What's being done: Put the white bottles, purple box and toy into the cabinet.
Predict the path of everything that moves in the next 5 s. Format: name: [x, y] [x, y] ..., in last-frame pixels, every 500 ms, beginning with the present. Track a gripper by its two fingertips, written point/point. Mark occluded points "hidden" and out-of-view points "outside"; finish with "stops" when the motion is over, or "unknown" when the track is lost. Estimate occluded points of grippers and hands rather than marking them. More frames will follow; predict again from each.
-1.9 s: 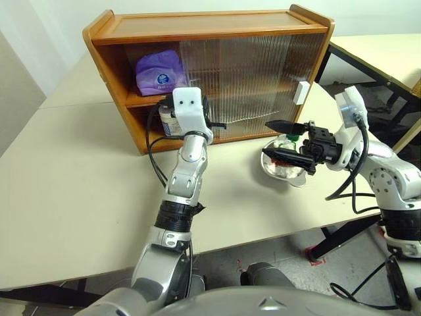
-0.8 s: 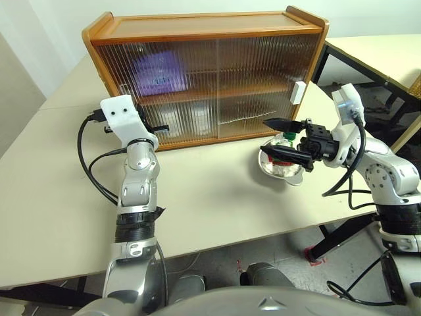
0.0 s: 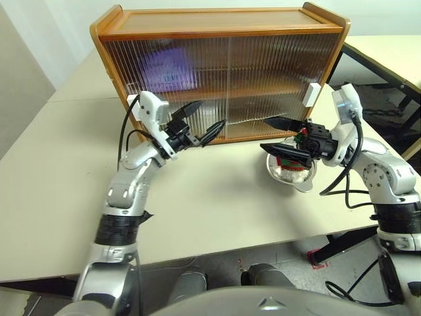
ribbed glass sliding door: [175, 93] [175, 93] [175, 93] [175, 93] [172, 93] [169, 93] stops
cracked ribbed glass sliding door: [274, 89] [274, 89] [274, 89] [274, 89] [270, 88] [256, 89] [225, 91] [198, 92] [183, 93] stops
left gripper: [202, 101]/[226, 120] [190, 114]/[206, 136] [189, 115]/[205, 136] [188, 114]/[204, 135] [188, 113]/[204, 134] [187, 112]/[204, 133] [188, 111]/[204, 132] [187, 112]/[204, 132] [186, 112]/[203, 132] [188, 111]/[205, 132] [192, 113]/[208, 134]
right gripper: [264, 120]/[261, 145] [289, 113]/[287, 116] [311, 99]/[311, 101] [318, 91]/[318, 93] [318, 88]/[318, 90] [301, 89]/[301, 92] [272, 87]/[272, 89] [246, 88]/[246, 91] [233, 92]/[233, 95] [248, 82]/[247, 85] [285, 90]/[277, 100]

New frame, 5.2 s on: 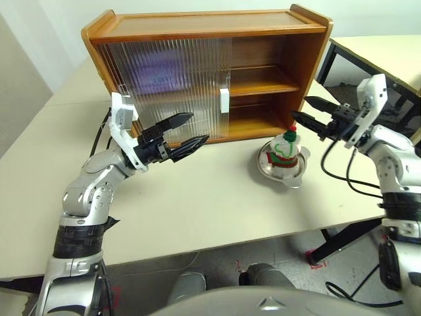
white plush toy with green hat: [284, 154] [283, 155] [285, 157] [286, 157] [286, 157] [286, 158] [285, 131] [285, 90] [283, 73] [276, 71] [275, 63]
right gripper: [305, 98]/[291, 113] [310, 124]/[296, 140] [310, 146]/[298, 160] [299, 154]/[290, 169] [293, 152]/[284, 165] [292, 152]/[287, 159] [292, 125]/[290, 130] [292, 86]/[290, 91] [290, 70]/[287, 74] [282, 65]/[279, 69] [281, 56]/[278, 60]

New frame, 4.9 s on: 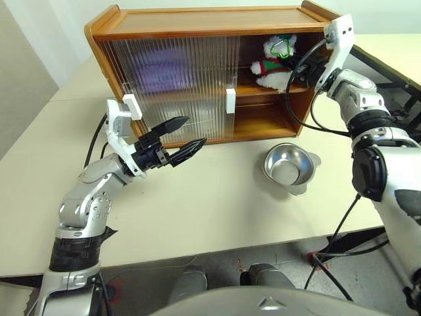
ribbed glass sliding door: [171, 93] [171, 93] [171, 93] [171, 93] [171, 93] [171, 93] [175, 92] [176, 92] [176, 92] [178, 92] [182, 92]
cracked ribbed glass sliding door: [185, 93] [185, 93] [185, 93] [185, 93] [185, 93] [185, 93] [189, 92] [190, 92] [190, 92] [192, 92] [194, 93]
right gripper: [280, 56]/[278, 60] [284, 55]/[278, 62] [286, 54]/[267, 65] [293, 56]/[275, 69] [317, 80]/[299, 90] [322, 112]/[321, 123] [325, 143]/[324, 160] [315, 150]/[312, 170] [314, 148]/[313, 166] [316, 146]/[314, 161] [314, 144]/[314, 159]

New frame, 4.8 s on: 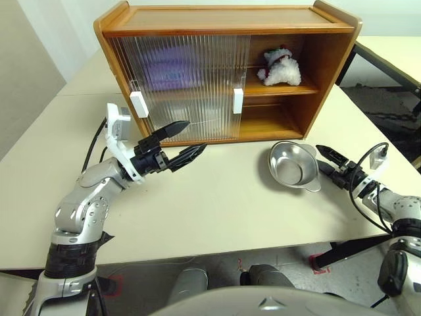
ribbed glass sliding door: [182, 92] [182, 92] [182, 92] [182, 92] [179, 92] [172, 92] stops
steel bowl with handles: [293, 165] [292, 165] [291, 165] [292, 165] [291, 162] [281, 153] [270, 138] [264, 129] [262, 126] stops
left gripper: [190, 122]/[207, 144] [190, 121]/[207, 143] [189, 121]/[207, 143] [189, 121]/[206, 143] [189, 121]/[206, 142] [189, 121]/[205, 143] [188, 121]/[205, 144] [186, 121]/[204, 144] [183, 120]/[201, 143] stops
right gripper: [316, 145]/[314, 160] [311, 141]/[313, 157] [310, 142]/[312, 151] [311, 144]/[313, 147] [310, 141]/[312, 145] [298, 128]/[300, 132] [289, 114]/[291, 118] [284, 107]/[285, 111] [282, 106]/[283, 110] [280, 105]/[281, 109] [282, 105]/[283, 112]

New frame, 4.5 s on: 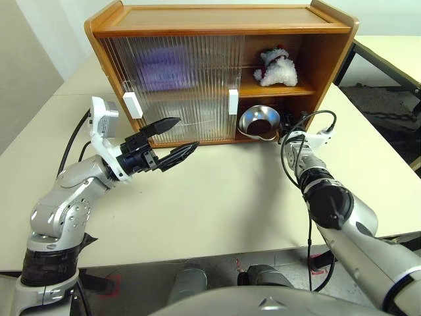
steel bowl with handles: [260, 122] [260, 123] [260, 123] [261, 124] [261, 124] [261, 124] [262, 124] [262, 118] [265, 113] [265, 113] [261, 114]
right gripper: [280, 105]/[281, 109] [282, 105]/[283, 112] [285, 104]/[286, 114] [286, 105]/[287, 117] [282, 136]/[269, 140] [266, 149]/[266, 151] [257, 140]/[256, 142] [254, 128]/[253, 130] [257, 125]/[256, 127] [252, 127]/[251, 129] [226, 119]/[226, 121]

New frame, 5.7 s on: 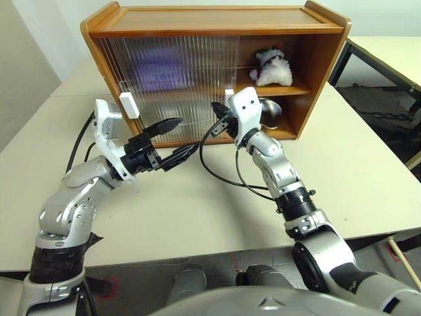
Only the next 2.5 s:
cracked ribbed glass sliding door: [184, 92] [197, 92] [220, 91] [253, 90] [270, 89] [268, 90]
right gripper: [212, 102]/[212, 104] [232, 95]/[230, 97] [252, 93]/[251, 95] [287, 89]/[285, 92] [301, 91]/[300, 93] [285, 109]/[289, 111]

